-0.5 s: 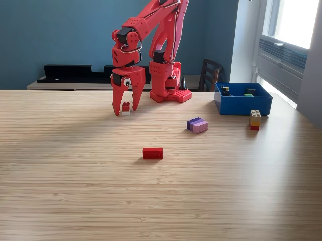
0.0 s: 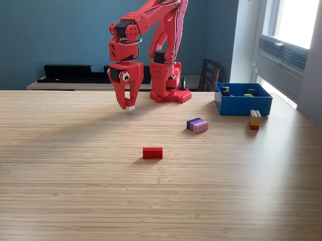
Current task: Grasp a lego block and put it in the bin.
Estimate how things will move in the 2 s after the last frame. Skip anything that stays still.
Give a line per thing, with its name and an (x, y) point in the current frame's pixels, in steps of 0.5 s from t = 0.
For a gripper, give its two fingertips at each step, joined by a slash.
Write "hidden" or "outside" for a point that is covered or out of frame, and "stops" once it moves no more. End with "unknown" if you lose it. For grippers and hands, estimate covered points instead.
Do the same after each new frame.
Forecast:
red and white lego block: (129, 104) (147, 69) (225, 67) (241, 79) (235, 97)
gripper: (129, 109)/(126, 109) (149, 76)/(148, 76) (225, 73)/(229, 74) (237, 83)/(241, 85) (240, 83)/(262, 89)

